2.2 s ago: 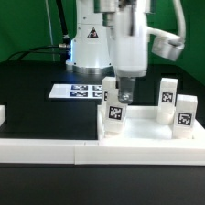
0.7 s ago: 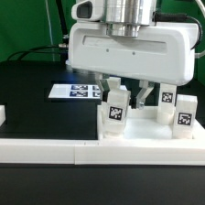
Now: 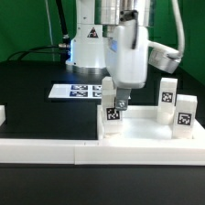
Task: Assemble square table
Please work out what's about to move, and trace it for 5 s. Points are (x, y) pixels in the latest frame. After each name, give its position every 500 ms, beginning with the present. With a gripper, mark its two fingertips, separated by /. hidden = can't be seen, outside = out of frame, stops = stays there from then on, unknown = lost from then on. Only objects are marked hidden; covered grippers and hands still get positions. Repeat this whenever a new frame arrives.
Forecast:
gripper: (117, 103)/(122, 108) (120, 103)/(123, 108) (108, 100)/(134, 107) (103, 101)/(143, 106) (99, 103)/(140, 106) (94, 104)/(135, 107) (100, 104)/(128, 107) (107, 104)/(122, 107) (114, 105)/(120, 110) (123, 107)/(120, 112) (113, 105)/(132, 111)

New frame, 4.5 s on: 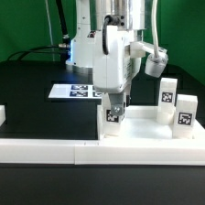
gripper: (123, 107)/(120, 112) (113, 105)/(132, 111) (102, 107)/(137, 111) (93, 108)/(134, 112) (91, 108)/(129, 111) (101, 109)/(118, 111) (102, 108)/(110, 112) (109, 108)/(105, 113) (110, 105)/(115, 114) (105, 105)/(129, 112) (98, 113)/(136, 118)

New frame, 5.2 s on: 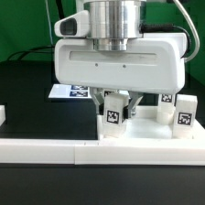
gripper: (104, 114)/(128, 117) (109, 114)/(120, 118) (115, 113)/(112, 119) (110, 107)/(119, 116) (96, 107)/(125, 113) (97, 111)/(139, 113) (92, 111)/(134, 112) (104, 110)/(121, 113) (103, 108)/(110, 114) (105, 106)/(104, 113) (110, 106)/(104, 112)

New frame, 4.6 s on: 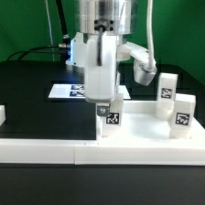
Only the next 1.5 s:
gripper: (106, 106)/(104, 112) (112, 106)/(104, 112) (114, 106)/(105, 111) (123, 100)/(108, 110)

